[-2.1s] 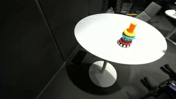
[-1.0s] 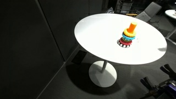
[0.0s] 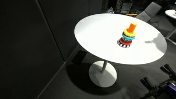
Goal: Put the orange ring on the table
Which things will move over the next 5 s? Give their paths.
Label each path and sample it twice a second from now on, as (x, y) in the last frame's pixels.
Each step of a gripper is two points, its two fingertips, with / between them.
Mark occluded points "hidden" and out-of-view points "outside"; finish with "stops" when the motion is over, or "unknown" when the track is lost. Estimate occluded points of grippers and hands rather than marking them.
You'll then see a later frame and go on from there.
gripper: outside outside outside outside (167, 15)/(164, 7) (155, 20)/(152, 13) (148, 25)/(145, 19) (143, 27)/(140, 21) (140, 29)/(138, 24) (138, 30)/(137, 26) (138, 31)/(136, 27)

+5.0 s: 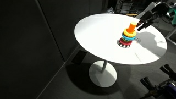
orange ring: (130, 33) (130, 33) (130, 33) (130, 33) (130, 33) (130, 33) (131, 32) (131, 32) (130, 31) (131, 25) (133, 18)
gripper: (138, 31)/(136, 27) (137, 31)/(135, 28) (137, 31)/(135, 28) (136, 32)/(135, 30) (136, 32)/(135, 30) (136, 33)/(134, 30) (135, 33)/(134, 31) (134, 32)/(134, 31) (134, 30)/(134, 30) (135, 25)/(135, 25) (137, 18)/(137, 17)

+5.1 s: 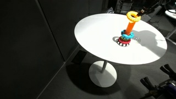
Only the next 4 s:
orange ring: (134, 17) (137, 11) (142, 11) (145, 15) (149, 19) (154, 25) (163, 35) (159, 39) (163, 45)
gripper: (138, 17)/(138, 16) (141, 11)/(141, 10) (147, 11)/(146, 10) (155, 14)/(155, 14) (157, 19)/(157, 19) (158, 22)/(156, 21) (160, 22)/(155, 20) (163, 23)/(157, 20) (166, 21)/(161, 17)

